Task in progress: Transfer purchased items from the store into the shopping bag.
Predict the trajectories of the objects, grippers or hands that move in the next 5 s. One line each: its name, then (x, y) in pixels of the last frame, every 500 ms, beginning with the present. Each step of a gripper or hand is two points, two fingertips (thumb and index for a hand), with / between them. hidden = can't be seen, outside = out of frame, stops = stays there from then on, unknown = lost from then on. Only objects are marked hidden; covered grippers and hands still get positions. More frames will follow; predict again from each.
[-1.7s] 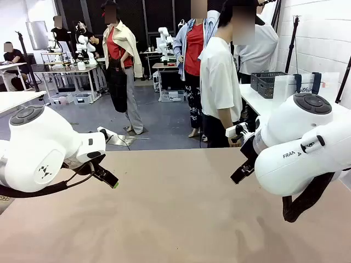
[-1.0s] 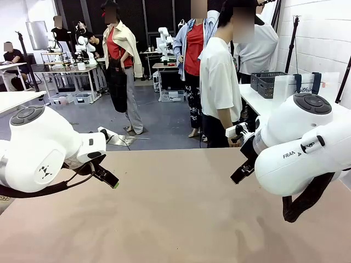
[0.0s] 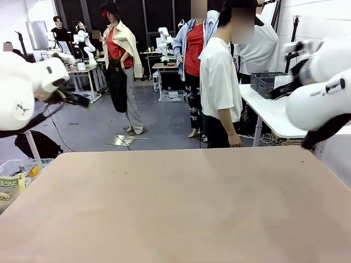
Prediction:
white shopping bag with navy handles: (305, 94) (305, 94) (305, 94) (304, 94) (303, 93) (301, 92) (281, 86) (269, 87) (243, 95) (212, 105) (185, 113)
hand on the left: (241, 146)/(238, 151) (244, 138)/(242, 143) (248, 130)/(246, 135) (254, 120)/(253, 124) (264, 106)/(266, 108) (274, 92)/(278, 92) (254, 84)/(259, 84) (237, 84)/(242, 84) (214, 88)/(219, 89) (190, 94)/(192, 95) (170, 98)/(170, 100)
hand on the right: outside outside outside outside outside outside outside (234, 127)/(237, 131) (230, 133)/(233, 137) (225, 140)/(229, 144) (223, 147)/(227, 150)
robot's left gripper: (89, 107)/(68, 101) (10, 118)/outside outside outside stops
robot's right gripper: (300, 90)/(274, 97) outside outside/(350, 109) outside outside stops

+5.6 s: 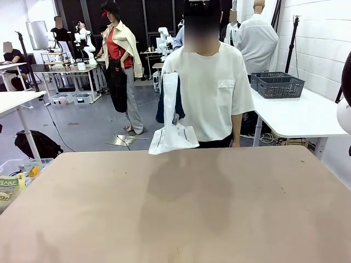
white shopping bag with navy handles: (173, 117) (175, 159) (175, 176) stops
hand on the left: (173, 100)/(166, 101) (182, 133)/(168, 133) (176, 150)/(163, 151) (159, 156)/(154, 161) (155, 158)/(153, 164) (156, 159)/(153, 164) (159, 159)/(156, 164) (170, 158)/(167, 164) outside (235, 130)/(234, 135) outside
hand on the right: (232, 148)/(235, 153) (229, 147)/(233, 152) (226, 148)/(229, 153) (223, 150)/(226, 155) (221, 150)/(224, 155) (219, 149)/(223, 154) (217, 148)/(221, 153) (214, 144)/(217, 148) (209, 138)/(210, 141) outside outside
robot's left gripper: outside outside outside outside outside outside outside (22, 124)/outside (113, 102)/(93, 94) (143, 100)/(126, 91) (144, 100)/(127, 92)
robot's right gripper: outside outside outside outside outside outside outside outside/(328, 98) (261, 87)/(236, 91) (257, 107)/(231, 111) (257, 108)/(231, 112)

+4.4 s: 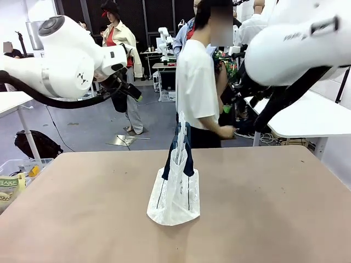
white shopping bag with navy handles: (175, 176) (175, 176) (175, 176) (175, 176) (176, 177) (176, 177) (175, 176) (175, 176) (174, 176) (175, 174) (167, 164)
dark gray plastic basket: (281, 87) (281, 87) (281, 87) (281, 87) (280, 88) (277, 90) (275, 91) (273, 92) (268, 92) (262, 94) (253, 100)
hand on the left: (235, 130)/(234, 135) outside outside (286, 87)/(292, 89) (286, 90)/(293, 92) (282, 93)/(288, 96) (275, 97)/(280, 100) (269, 98)/(275, 100) outside outside outside
robot's left gripper: (141, 100)/(124, 91) (143, 100)/(126, 91) (169, 109)/(153, 101) (188, 115)/(172, 106) (185, 119)/(169, 110) (183, 125)/(167, 116) (182, 126)/(167, 116) (179, 128)/(164, 118) (177, 128)/(167, 121) (171, 127)/(168, 125) (157, 122)/(157, 122)
robot's right gripper: (252, 106)/(227, 110) (257, 107)/(232, 111) (234, 123)/(208, 125) (216, 135)/(189, 136) (209, 144)/(182, 145) (208, 148)/(181, 149) (206, 151)/(178, 153) (205, 150)/(178, 152) (195, 154)/(177, 155) (186, 155)/(183, 156) (188, 156)/(187, 156)

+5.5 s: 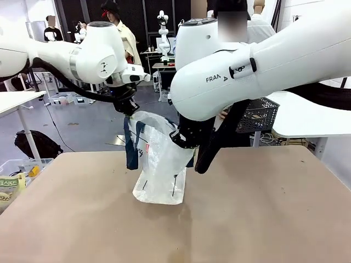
white shopping bag with navy handles: (160, 159) (153, 164) (150, 171) stops
dark gray plastic basket: (251, 114) (245, 122) (242, 135) (241, 150) (246, 163) (247, 166) stops
brown spiral notebook: (251, 112) (246, 119) (243, 132) (240, 148) (244, 161) (245, 164) (245, 164) (245, 164) (245, 164) (245, 164) (249, 161)
yellow and black hand tool: hidden (230, 134) (225, 149) (223, 167) (227, 180) stops
yellow tape measure: hidden hidden (222, 128) (215, 141) (219, 156) (219, 159) stops
small white and yellow item: hidden hidden (249, 152) (250, 172) (256, 183) stops
hand on the left: (224, 111)/(227, 115) (218, 111)/(219, 119) (211, 122)/(214, 135) (206, 146)/(209, 157) (207, 153)/(212, 163) (207, 154)/(212, 164) (207, 154)/(212, 163) (207, 153)/(212, 162) (207, 153)/(212, 161) (220, 146)/(226, 143) (236, 147)/(241, 143)
hand on the right: outside (268, 102)/(271, 110) (262, 110)/(267, 120) (257, 121)/(263, 131) (263, 135)/(267, 145) stops
robot's left gripper: (131, 121)/(131, 120) (120, 125)/(120, 125) (123, 133)/(123, 133) stops
robot's right gripper: (190, 155)/(190, 155) (183, 158)/(182, 158) (177, 167)/(176, 167) stops

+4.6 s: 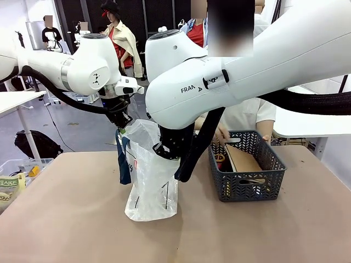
brown spiral notebook: (245, 164) (251, 160) (239, 136) (187, 126) (154, 120) (151, 129) (147, 144) (148, 154) (149, 164) (150, 170) (150, 170)
yellow and black hand tool: (228, 183) (228, 183) (228, 183) (228, 183) (228, 183) (228, 183) (228, 183) (229, 182) (230, 182) (229, 171) (225, 147)
hand on the left: (223, 145)/(229, 138) (239, 148)/(244, 144) (228, 122)/(233, 128) (187, 115)/(186, 119) (162, 112)/(156, 115) (158, 116)/(150, 117) (165, 128)/(157, 126) (193, 147)/(190, 146) (220, 166)/(222, 166) (234, 168)/(237, 169) (225, 145)/(226, 147)

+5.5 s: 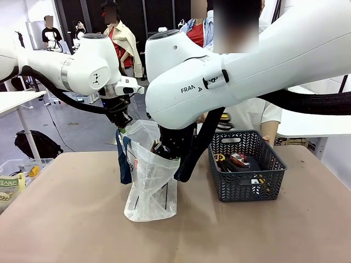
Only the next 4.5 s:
yellow and black hand tool: (222, 122) (199, 129) (175, 137) (152, 145) hidden hidden hidden hidden hidden hidden
red and black hand tool: (238, 162) (238, 162) (238, 162) (238, 162) (238, 162) (238, 162) (238, 162) (237, 162) (237, 162) (156, 124)
hand on the left: (217, 121)/(214, 125) (196, 128)/(190, 133) (175, 136)/(167, 141) (154, 144)/(144, 148) (193, 151)/(194, 155) (225, 157)/(236, 164) (232, 158)/(242, 164) (238, 159)/(249, 165) (223, 142)/(226, 147) (177, 126)/(169, 128)

